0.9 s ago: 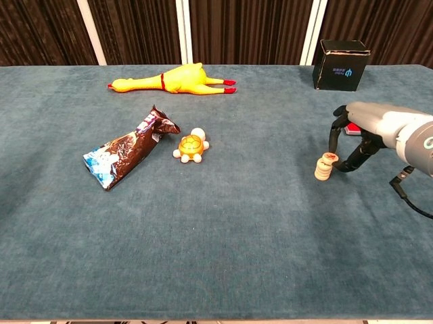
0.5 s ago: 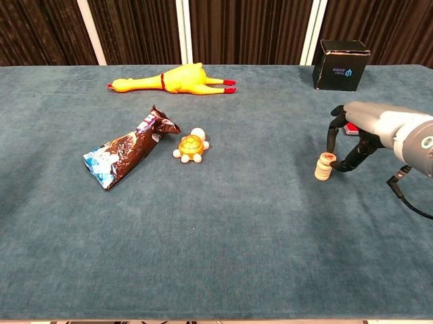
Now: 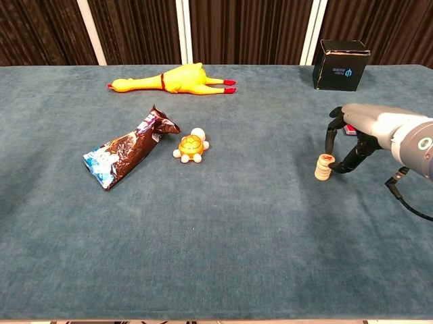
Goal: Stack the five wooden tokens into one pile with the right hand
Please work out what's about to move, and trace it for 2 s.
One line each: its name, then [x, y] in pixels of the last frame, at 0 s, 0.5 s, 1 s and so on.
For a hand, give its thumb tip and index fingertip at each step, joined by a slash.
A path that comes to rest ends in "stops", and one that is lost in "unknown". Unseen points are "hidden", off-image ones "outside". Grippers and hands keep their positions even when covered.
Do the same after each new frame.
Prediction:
right five-fingered robot hand: [331, 165]/[328, 152] [331, 163]/[327, 150] [332, 161]/[326, 148] [335, 159]/[329, 145] [387, 121]/[370, 77]

